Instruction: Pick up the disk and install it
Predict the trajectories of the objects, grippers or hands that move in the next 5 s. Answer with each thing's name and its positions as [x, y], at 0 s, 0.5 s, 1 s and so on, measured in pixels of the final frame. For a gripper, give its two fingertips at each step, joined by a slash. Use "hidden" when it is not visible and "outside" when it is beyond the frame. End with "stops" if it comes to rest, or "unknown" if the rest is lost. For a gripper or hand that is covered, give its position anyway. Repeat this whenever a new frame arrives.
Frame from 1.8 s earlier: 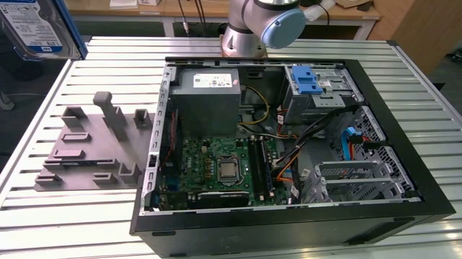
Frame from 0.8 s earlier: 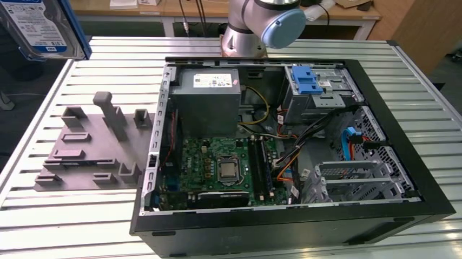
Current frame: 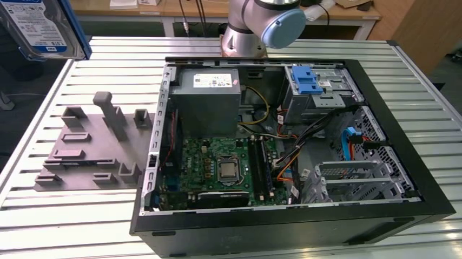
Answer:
hard disk in blue caddy: [31, 11] [34, 11] [38, 11] [43, 11] [44, 13] [45, 14] [49, 14] [53, 14] [57, 14] [61, 14] [64, 14]

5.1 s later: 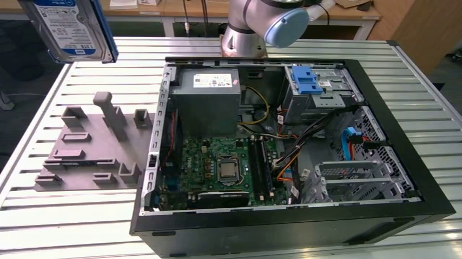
hard disk in blue caddy: [64, 14] [66, 14] [68, 14] [69, 14] [70, 14] [71, 14] [72, 14] [73, 14] [78, 14] [80, 14] [82, 14]

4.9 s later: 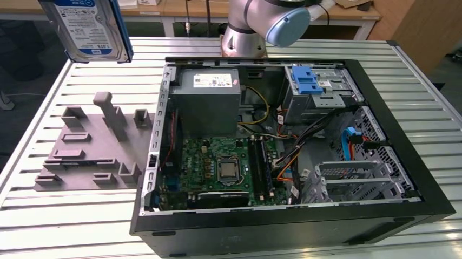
hard disk in blue caddy: [82, 14] [82, 14] [84, 14] [89, 14] [93, 14] [97, 14] [101, 14] [104, 14] [106, 14] [109, 14] [110, 15]

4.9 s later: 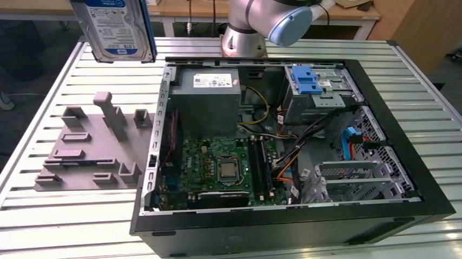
hard disk in blue caddy: [110, 14] [110, 17] [109, 19] [113, 20] [122, 21] [131, 21] [140, 21] [143, 22] stops
black robot gripper: [79, 2]/[82, 0] [78, 4]/[81, 1] [77, 6]/[81, 2] [81, 7]/[84, 3] [91, 8]/[94, 3] [101, 8]/[104, 4] [111, 9]/[114, 4] [114, 9]/[117, 4] stops

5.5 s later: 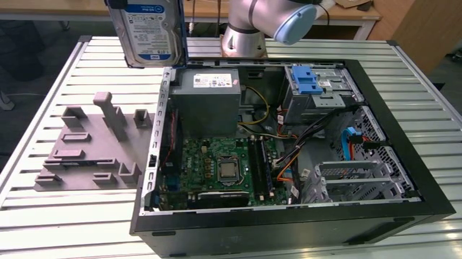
hard disk in blue caddy: [147, 22] [150, 22] [151, 23] [150, 24] [152, 26] [154, 27] [159, 28] [164, 28] stops
black robot gripper: [119, 9]/[122, 4] [122, 9]/[125, 4] [123, 10]/[126, 5] [122, 11]/[125, 7] [124, 13]/[126, 9] [126, 15]/[129, 10] [132, 15]/[135, 10] [138, 15]/[140, 10] stops

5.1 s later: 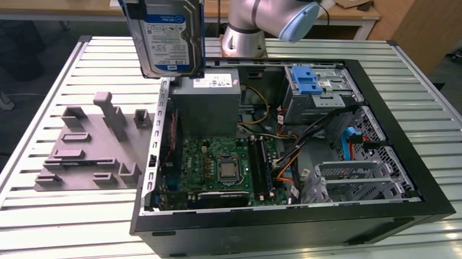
hard disk in blue caddy: [165, 32] [177, 34] [189, 35] [201, 37] [217, 39] [218, 45] [222, 48] [228, 49] [230, 49] stops
black robot gripper: [138, 19]/[140, 14] [151, 21]/[153, 16] [163, 24]/[165, 18] [176, 27]/[178, 21] [192, 27]/[193, 22] [193, 34]/[195, 28] [197, 37]/[199, 31] [204, 38]/[205, 32] stops

